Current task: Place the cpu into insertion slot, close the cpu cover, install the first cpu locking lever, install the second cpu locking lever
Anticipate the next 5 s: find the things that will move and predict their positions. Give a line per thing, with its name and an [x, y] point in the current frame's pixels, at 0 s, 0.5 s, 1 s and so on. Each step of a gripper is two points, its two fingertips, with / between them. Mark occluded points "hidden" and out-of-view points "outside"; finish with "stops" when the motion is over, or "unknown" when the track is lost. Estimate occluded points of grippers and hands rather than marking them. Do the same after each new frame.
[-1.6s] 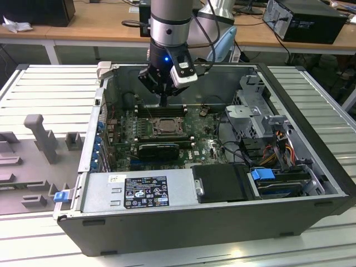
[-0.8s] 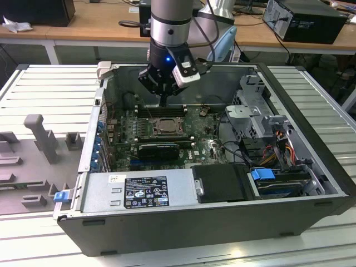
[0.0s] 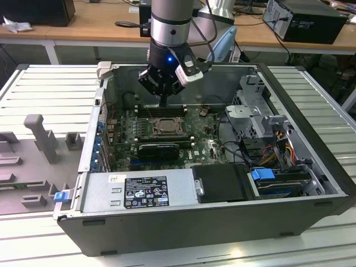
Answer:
gripper: [162, 112]/[162, 112] [162, 112]/[162, 112] [162, 112]/[162, 112] [162, 112]/[161, 112] [162, 112]/[162, 112] [166, 112]/[166, 112] [167, 113]/[167, 113] [167, 113]/[167, 113] [161, 114]/[161, 114] [150, 115]/[150, 115] [141, 115]/[141, 115]

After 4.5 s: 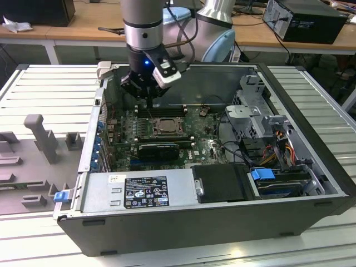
first metal CPU locking lever: [147, 110] [149, 109] [150, 109] [152, 109] [161, 112] [164, 113] [164, 114] [164, 114] stops
gripper: [150, 115]/[150, 115] [141, 115]/[141, 115] [138, 113]/[138, 113] [146, 112]/[145, 112] [155, 112]/[155, 112] [164, 112]/[164, 112] [167, 115]/[166, 115] [167, 116]/[167, 116] [167, 116]/[167, 116] [170, 117]/[170, 117] [171, 119]/[171, 119]

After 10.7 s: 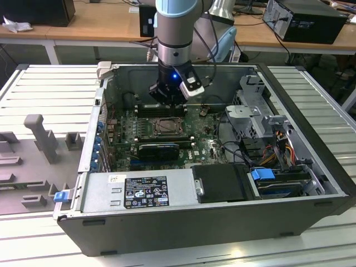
gripper: [172, 119]/[172, 119] [172, 121]/[172, 121] [172, 118]/[172, 118] [173, 118]/[173, 118] [173, 122]/[173, 122] [174, 121]/[174, 121] [174, 125]/[174, 125] [175, 129]/[174, 129] [174, 133]/[174, 133] [171, 138]/[171, 138] [166, 138]/[166, 138]

